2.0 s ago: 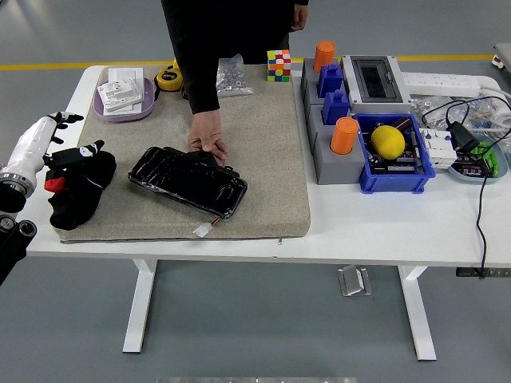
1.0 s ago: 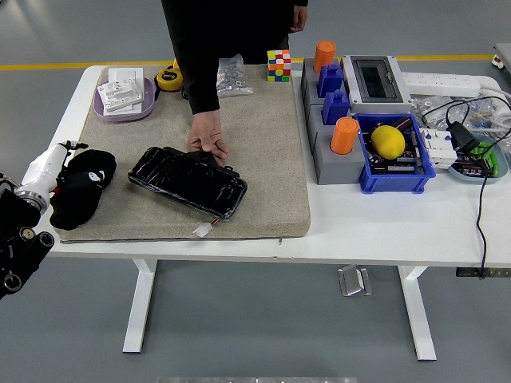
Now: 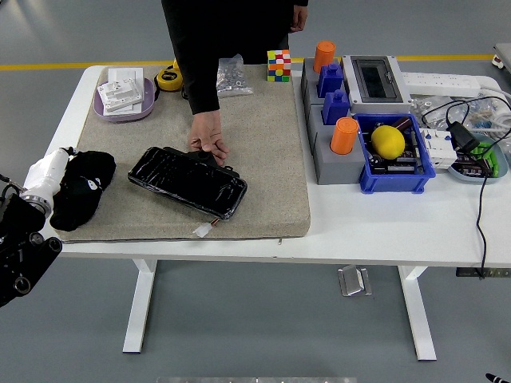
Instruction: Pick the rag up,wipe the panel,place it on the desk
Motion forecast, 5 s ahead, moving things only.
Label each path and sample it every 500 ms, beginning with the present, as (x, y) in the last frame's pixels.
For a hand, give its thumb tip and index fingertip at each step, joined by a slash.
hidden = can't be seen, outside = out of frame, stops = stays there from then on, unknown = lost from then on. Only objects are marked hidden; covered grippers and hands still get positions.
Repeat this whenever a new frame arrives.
black rag: (81, 189) (80, 189) (82, 188) (90, 166) (126, 166) (149, 173) (173, 180) (193, 189) (205, 197) (211, 200) (203, 196)
left robot hand: (99, 182)/(86, 158) (96, 180)/(84, 157) (97, 177)/(85, 154) (104, 156)/(92, 131) (141, 158)/(135, 132) (163, 167)/(159, 140) (189, 177)/(186, 149) (211, 187)/(212, 158) (223, 198)/(226, 167) (228, 202)/(233, 171) (221, 196)/(224, 165)

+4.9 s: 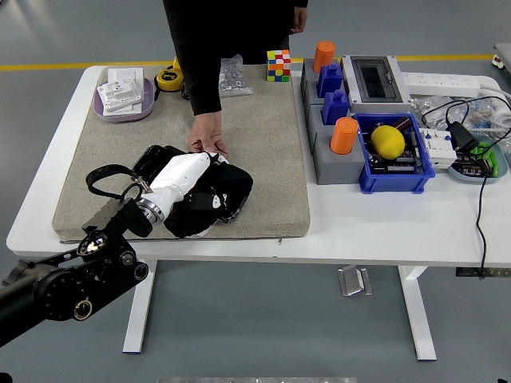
black rag: (208, 198) (186, 190) (160, 181) (136, 172) (120, 167) (126, 169) (155, 176) (175, 184) (197, 196) (209, 201) (206, 201)
left robot hand: (225, 198)/(228, 167) (205, 189)/(204, 158) (176, 178)/(171, 149) (152, 167)/(145, 138) (136, 161)/(128, 131) (142, 165)/(135, 135) (171, 173)/(168, 143) (193, 182)/(193, 151) (214, 196)/(218, 165) (226, 202)/(232, 170) (224, 201)/(228, 170)

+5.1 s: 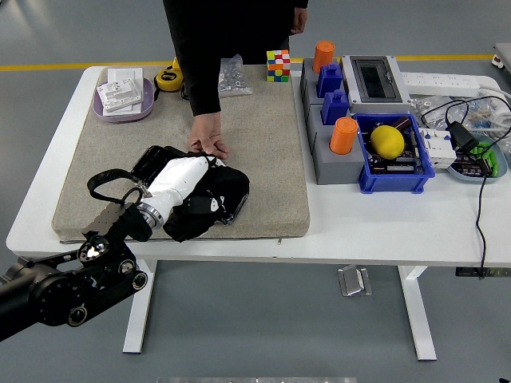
black rag: (205, 201) (184, 191) (160, 182) (140, 176) (129, 172) (142, 175) (170, 183) (192, 191) (208, 197) (212, 199) (194, 194)
left robot hand: (223, 201)/(227, 170) (202, 189)/(203, 158) (178, 180)/(176, 149) (157, 173)/(154, 142) (146, 169)/(143, 138) (158, 172)/(156, 142) (184, 180)/(185, 149) (208, 190)/(212, 159) (226, 197)/(232, 165) (229, 199)/(234, 167) (210, 193)/(214, 161)

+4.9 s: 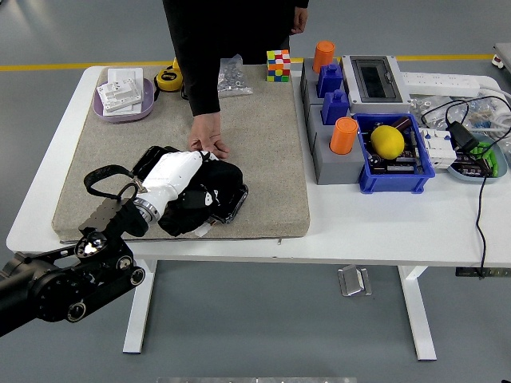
black rag: (200, 196) (171, 184) (138, 175) (110, 169) (89, 172) (82, 180) (81, 184) stops
left robot hand: (216, 195)/(220, 164) (187, 181)/(187, 150) (154, 171)/(150, 141) (126, 164)/(118, 134) (104, 165)/(95, 136) (97, 172)/(86, 146) (98, 176)/(86, 150) (101, 169)/(86, 146) (110, 143)/(88, 127) (114, 108)/(90, 94) (106, 75)/(86, 60)

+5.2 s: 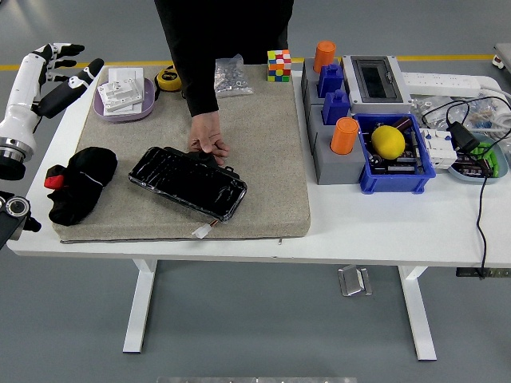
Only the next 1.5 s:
left robot hand: (101, 61)/(84, 48) (93, 49)/(79, 37) (84, 48)/(77, 42) (61, 47)/(67, 49)

